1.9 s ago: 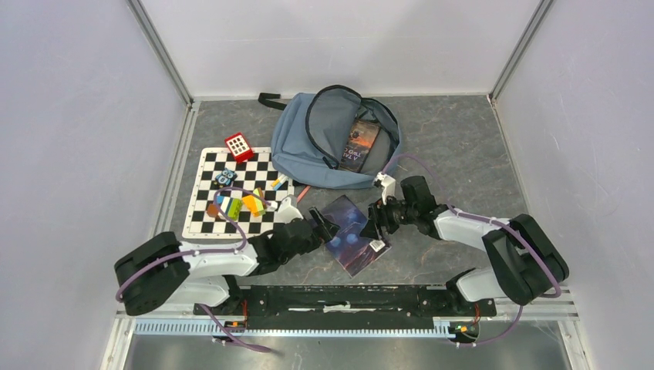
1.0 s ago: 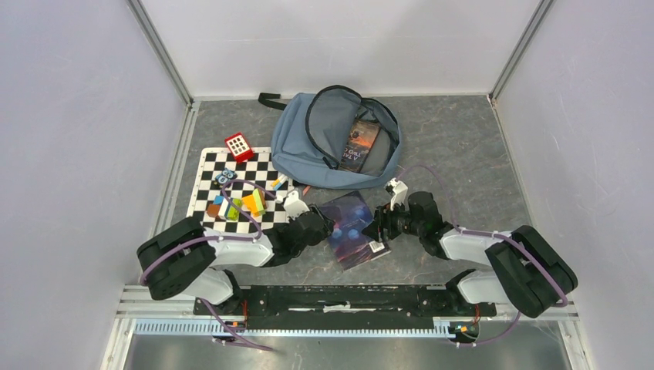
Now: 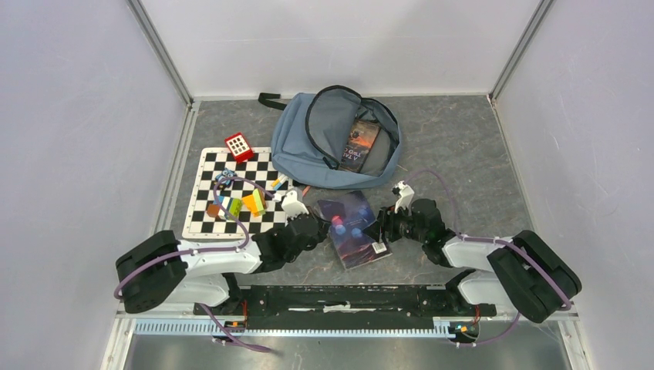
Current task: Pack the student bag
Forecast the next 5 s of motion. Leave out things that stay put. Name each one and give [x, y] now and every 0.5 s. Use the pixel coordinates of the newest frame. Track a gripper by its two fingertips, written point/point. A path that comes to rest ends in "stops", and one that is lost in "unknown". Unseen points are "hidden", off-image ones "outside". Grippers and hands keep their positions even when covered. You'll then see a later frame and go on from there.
dark purple book: [354, 229] [357, 230] [365, 232] [370, 232] [371, 231] [372, 230] [375, 226] [377, 221] hidden [376, 163] [386, 141]
robot's left gripper: [331, 223]/[331, 223] [335, 217]/[335, 217] [342, 217]/[342, 217] [348, 218]/[348, 218] [351, 219]/[351, 219] [352, 218]/[352, 218] [354, 215]/[354, 215] [352, 211]/[359, 209] [311, 190]/[333, 183] [291, 159]/[311, 147] [298, 126]/[316, 113]
robot's right gripper: [362, 232]/[373, 227] [360, 235]/[374, 228] [367, 235]/[383, 220] [361, 230]/[377, 208] [354, 244]/[373, 223] [353, 248]/[374, 228] [357, 251]/[375, 236] [379, 232]/[383, 229] [384, 212]/[388, 209] [373, 182]/[377, 179] [390, 136]/[394, 137]

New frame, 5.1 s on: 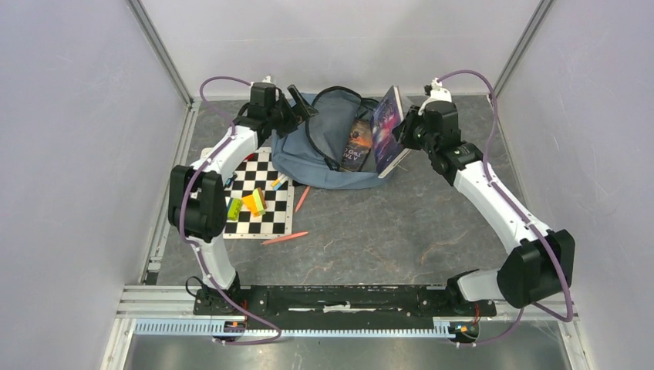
dark purple book: [390, 132] [379, 139] [372, 127] [361, 123] [350, 131] [349, 137] [350, 142] hidden hidden hidden hidden
orange and black paperback: [360, 145] [359, 144] [347, 142] [343, 144] hidden hidden hidden hidden hidden hidden hidden
robot's left gripper: [299, 127]/[317, 113] [314, 129]/[314, 129] [316, 106]/[316, 106] [320, 104]/[320, 104] [336, 109]/[336, 109] [344, 114]/[344, 114] [344, 122]/[344, 122] [356, 159]/[378, 160] [317, 148]/[339, 142] [279, 178]/[298, 161] [281, 180]/[295, 162]
robot's right gripper: [394, 130]/[398, 131] [385, 134]/[388, 136] [380, 124]/[383, 126] [369, 119]/[372, 121] [347, 129]/[350, 131] [347, 136]/[362, 141] [368, 124]/[388, 129] [438, 120]/[464, 130] [374, 128]/[398, 121] [313, 157]/[330, 143] [315, 169]/[327, 157]

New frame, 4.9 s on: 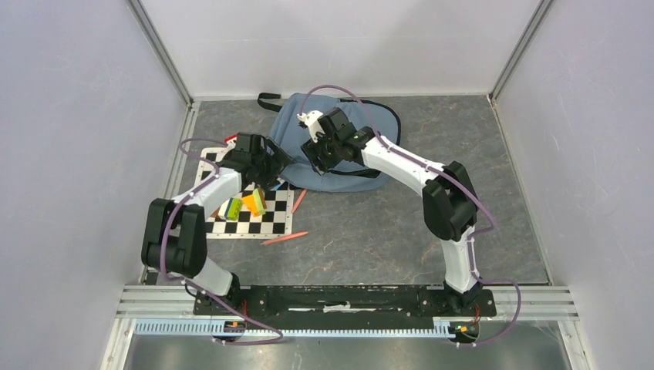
robot's left gripper: [280, 180]/[295, 162] [284, 181]/[295, 167] [287, 178]/[293, 169] [290, 175]/[290, 174] [290, 174]/[290, 174] [290, 172]/[290, 172] [289, 158]/[289, 158] [289, 151]/[289, 151] [277, 144]/[294, 134] [308, 132]/[333, 131] [359, 155]/[379, 166]
robot's right gripper: [314, 169]/[328, 157] [316, 167]/[325, 158] [316, 170]/[323, 163] [322, 168]/[322, 168] [334, 168]/[334, 168] [344, 169]/[344, 169] [367, 166]/[367, 166] [390, 158]/[390, 158] [395, 143]/[395, 143] stops

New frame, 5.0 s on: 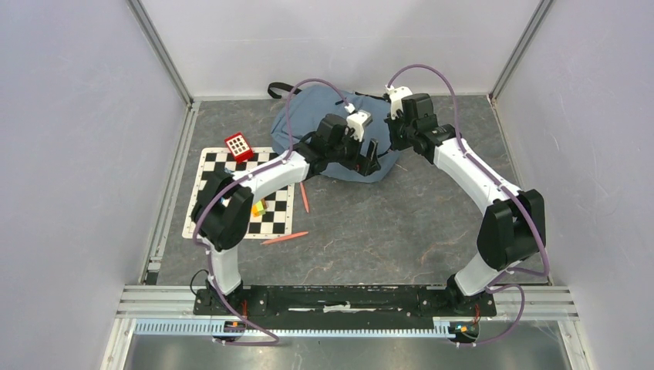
robot's left gripper: [361, 156]/[380, 167] [375, 160]/[379, 163] [374, 164]/[374, 164] [361, 174]/[361, 174] [343, 187]/[343, 187] [344, 169]/[360, 181] [350, 174]/[363, 185] [354, 182]/[356, 184] stops
robot's right gripper: [393, 139]/[393, 139] [393, 140]/[393, 140] [394, 141]/[394, 141] [396, 143]/[396, 143] [415, 124]/[415, 124] [396, 139]/[412, 138] [388, 151]/[395, 152] [388, 149]/[388, 149] [374, 141]/[374, 141] [382, 147]/[387, 147] [382, 152]/[400, 150]

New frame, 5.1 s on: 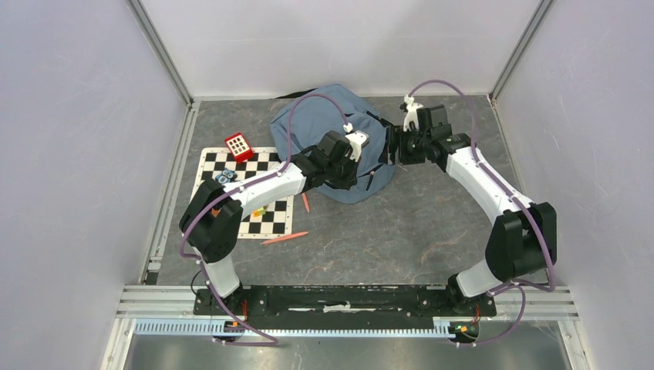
robot's left gripper: [356, 182]/[356, 182] [356, 182]/[356, 182] [356, 182]/[356, 182] [357, 180]/[357, 180] [359, 174]/[359, 174] [347, 184]/[347, 184] [347, 185]/[347, 185] [346, 185]/[346, 185] [347, 185]/[347, 185] [345, 184]/[345, 184] [340, 186]/[341, 187]
robot's right gripper: [379, 160]/[397, 159] [362, 178]/[372, 178] [367, 181]/[368, 181] [373, 179]/[373, 179] [379, 173]/[379, 173] [388, 168]/[391, 168] [376, 177]/[387, 171] [369, 181]/[372, 178] [379, 174]/[379, 174] [395, 165]/[395, 165] [400, 156]/[400, 156]

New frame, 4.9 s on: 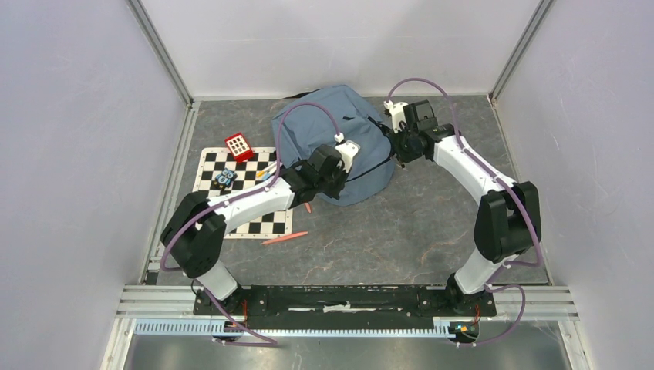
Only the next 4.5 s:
robot's left gripper: [341, 185]/[341, 185] [351, 164]/[371, 176] [372, 165]/[386, 174] [379, 172]/[379, 172] [379, 178]/[379, 178] [374, 185]/[374, 185] [380, 174]/[391, 185] [392, 177]/[392, 177] [387, 182]/[387, 182] [386, 183]/[386, 183]
robot's right gripper: [400, 157]/[400, 157] [402, 158]/[402, 158] [401, 158]/[401, 158] [403, 158]/[403, 158] [410, 154]/[410, 154] [405, 152]/[405, 152] [403, 150]/[403, 150] [406, 151]/[406, 151] [405, 150]/[405, 150] [401, 143]/[401, 143]

